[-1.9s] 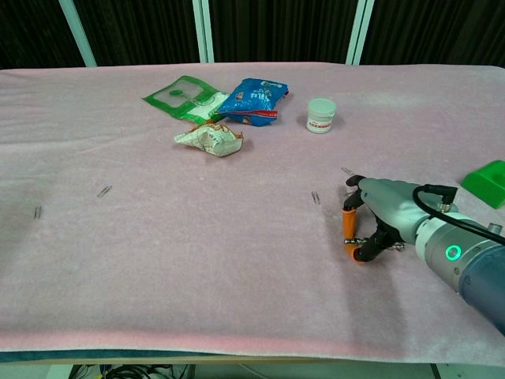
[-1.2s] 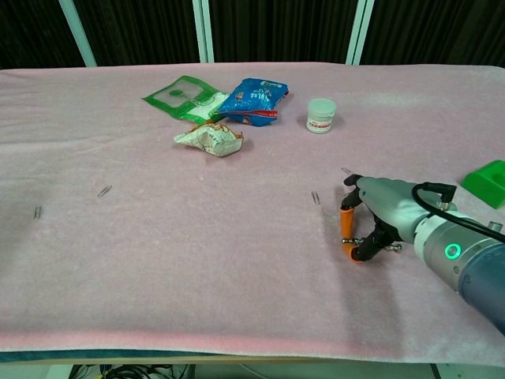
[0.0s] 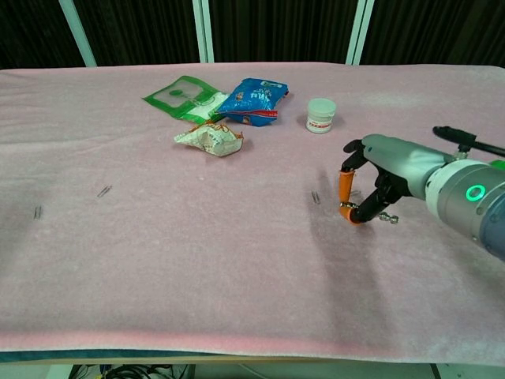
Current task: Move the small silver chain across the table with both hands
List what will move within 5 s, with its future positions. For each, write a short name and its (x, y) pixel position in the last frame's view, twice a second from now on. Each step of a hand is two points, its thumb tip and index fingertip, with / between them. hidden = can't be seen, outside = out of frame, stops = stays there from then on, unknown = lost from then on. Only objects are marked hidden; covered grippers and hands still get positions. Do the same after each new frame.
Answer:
small silver chain: (369, 212) (339, 176) (321, 168) (302, 173) (293, 181) (321, 165) (346, 172) (337, 175) (334, 174) (344, 156) (340, 156)
metal paper clip: (316, 197) (316, 197) (316, 197) (316, 197) (315, 200) (341, 184) (365, 191) (355, 195) (352, 193) (361, 175) (355, 175)
metal paper clip: (353, 193) (353, 193) (353, 193) (353, 193) (353, 193) (353, 193) (353, 193) (353, 193) (355, 189) (364, 171) (359, 171)
right robot hand: (342, 209)/(344, 201) (314, 164)/(318, 158) (301, 156)/(304, 151) (283, 161)/(285, 155) (273, 169)/(276, 163) (301, 154)/(305, 148) (327, 159)/(330, 154) (319, 163)/(322, 157) (315, 161)/(318, 156) (325, 144)/(329, 139) (323, 144)/(327, 138)

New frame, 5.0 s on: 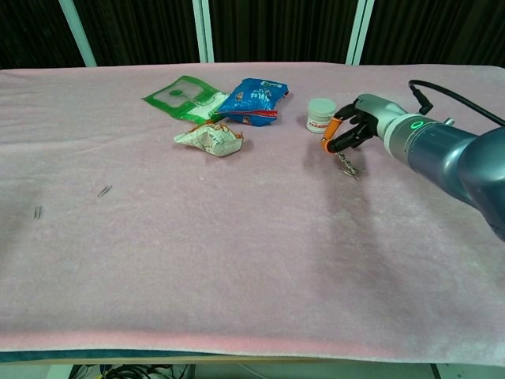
small silver chain: (340, 156) (333, 150) (313, 152) (253, 168) (222, 180) (198, 184) (180, 198) (176, 207) stops
metal paper clip: (355, 174) (350, 170) (335, 171) (279, 182) (248, 191) (224, 193) (206, 204) (203, 205) stops
metal paper clip: (359, 171) (353, 166) (337, 167) (282, 177) (250, 187) hidden hidden hidden hidden (202, 201) (202, 201)
metal paper clip: (348, 172) (344, 169) (327, 169) (271, 180) (242, 189) (220, 192) hidden hidden hidden (197, 208) (197, 208)
right robot hand: (323, 144)/(327, 138) (316, 138)/(319, 132) (293, 141)/(296, 135) (230, 162)/(232, 155) (196, 177)/(199, 170) (174, 183)/(178, 174) (154, 200)/(158, 190) (150, 209)/(151, 191) (171, 188)/(173, 148) (291, 107)/(294, 65) (443, 42)/(458, 0)

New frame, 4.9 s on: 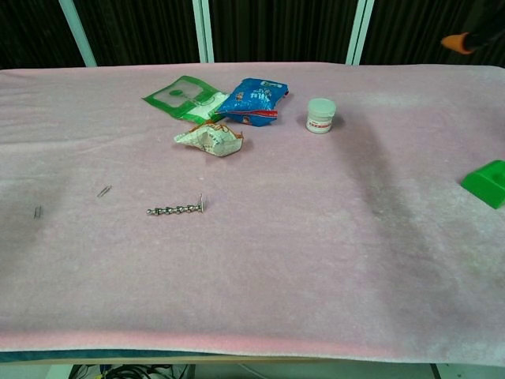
left robot hand: outside outside outside (48, 198)/(88, 135) (127, 197)/(145, 167) (141, 211)/(151, 188) (141, 214)/(148, 196) (145, 217)/(150, 203) (151, 220)/(154, 208) (153, 218)/(155, 209) (154, 216)/(154, 207)

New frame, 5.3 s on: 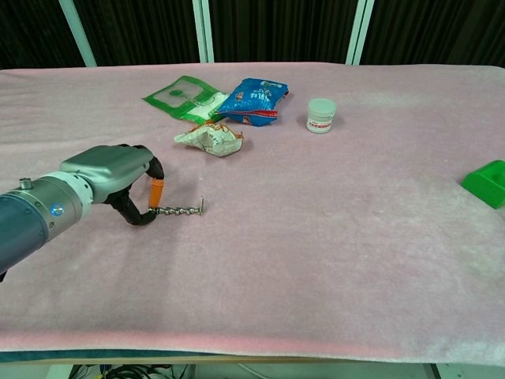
small silver chain: (175, 211) (174, 211) (170, 200) (142, 170) (89, 165) (84, 173) (80, 178) (65, 176) (46, 176) (8, 187) (4, 194)
metal paper clip: (202, 208) (201, 209) (198, 200) (171, 172) (120, 169) (115, 177) (110, 181) (96, 179) (73, 181) (24, 190) (32, 198)
metal paper clip: (203, 205) (202, 206) (199, 197) (172, 170) (124, 170) (118, 177) (113, 182) (100, 180) (78, 181) (31, 190) (38, 198)
metal paper clip: (197, 211) (196, 212) (193, 202) (165, 175) (113, 173) (107, 180) (103, 185) (89, 183) (66, 183) (17, 193) (24, 201)
metal paper clip: hidden hidden hidden (104, 191) (104, 191) (104, 191) (100, 190) (92, 187) (68, 188) (17, 198) (24, 206)
left robot hand: (155, 215)/(153, 207) (154, 210)/(154, 205) (149, 198)/(150, 191) (119, 166)/(121, 160) (66, 160)/(68, 154) (62, 169)/(63, 164) (57, 175)/(58, 169) (42, 172)/(43, 167) (38, 168)/(39, 163) outside outside

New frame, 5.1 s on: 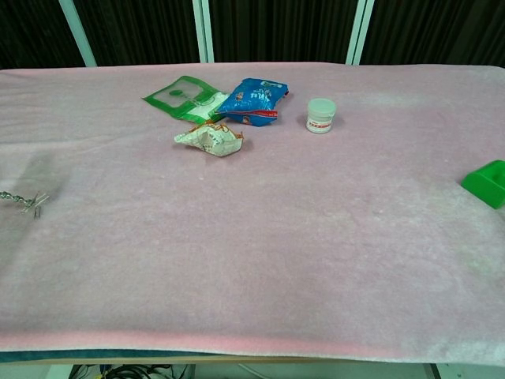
small silver chain: (5, 195) (21, 199) (8, 196) (30, 169) (112, 135) (199, 139) (244, 156) (241, 170) (241, 181) (239, 188) (239, 188)
metal paper clip: (36, 199) (52, 205) (38, 201) (61, 174) (143, 138) (228, 143) (272, 159) (268, 173) (267, 180) stops
metal paper clip: (42, 200) (57, 205) (43, 202) (67, 175) (149, 140) (233, 144) (275, 161) (271, 175) (269, 184) stops
metal paper clip: (28, 202) (44, 208) (31, 205) (54, 178) (137, 142) (222, 146) (265, 164) (261, 177) (260, 185) stops
metal paper clip: (28, 207) (45, 212) (29, 208) (53, 181) (138, 146) (223, 151) (265, 169) (261, 183) (261, 190) stops
metal paper clip: (37, 212) (38, 212) (29, 210) (54, 183) (139, 148) (225, 152) (267, 170) (263, 183) (263, 190) stops
left robot hand: outside (0, 190)/(0, 184) (0, 188)/(0, 182) outside (86, 131)/(88, 125) (176, 136)/(177, 129) (222, 152)/(223, 145) (220, 165)/(221, 159) (219, 180)/(227, 163) (200, 163)/(221, 123) (137, 98)/(157, 45)

